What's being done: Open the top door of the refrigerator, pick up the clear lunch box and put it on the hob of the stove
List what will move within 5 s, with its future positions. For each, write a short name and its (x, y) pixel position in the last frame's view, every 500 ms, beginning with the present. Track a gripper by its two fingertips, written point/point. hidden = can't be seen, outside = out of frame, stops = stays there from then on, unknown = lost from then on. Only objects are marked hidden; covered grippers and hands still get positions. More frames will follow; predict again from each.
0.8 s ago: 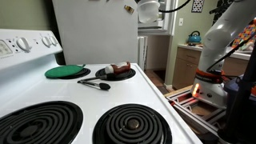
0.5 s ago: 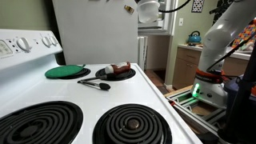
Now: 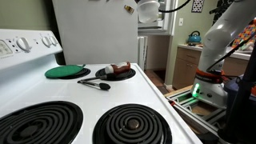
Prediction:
clear plastic lunch box: (148, 11) (148, 11) (148, 11) (148, 11) (148, 11) (145, 13) (138, 22) (133, 40) (132, 49) (133, 58) (135, 70)
gripper: (143, 11)/(143, 11) (143, 11)/(143, 11) (143, 11)/(143, 11) (143, 11)/(143, 11) (143, 11)/(143, 11) (140, 15)/(140, 15) (135, 19)/(135, 19) (127, 38)/(127, 38) (127, 44)/(127, 44) (128, 53)/(128, 53) (129, 65)/(129, 65)

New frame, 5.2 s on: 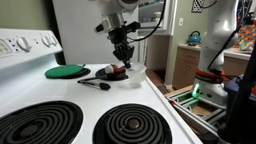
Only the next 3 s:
clear plastic lunch box: (136, 74) (134, 77) stops
gripper: (128, 68)/(129, 68) (119, 67)/(127, 67) (128, 52)/(141, 49) (138, 38)/(152, 32) (140, 32)/(155, 25) (139, 26)/(153, 19) (138, 23)/(152, 17)

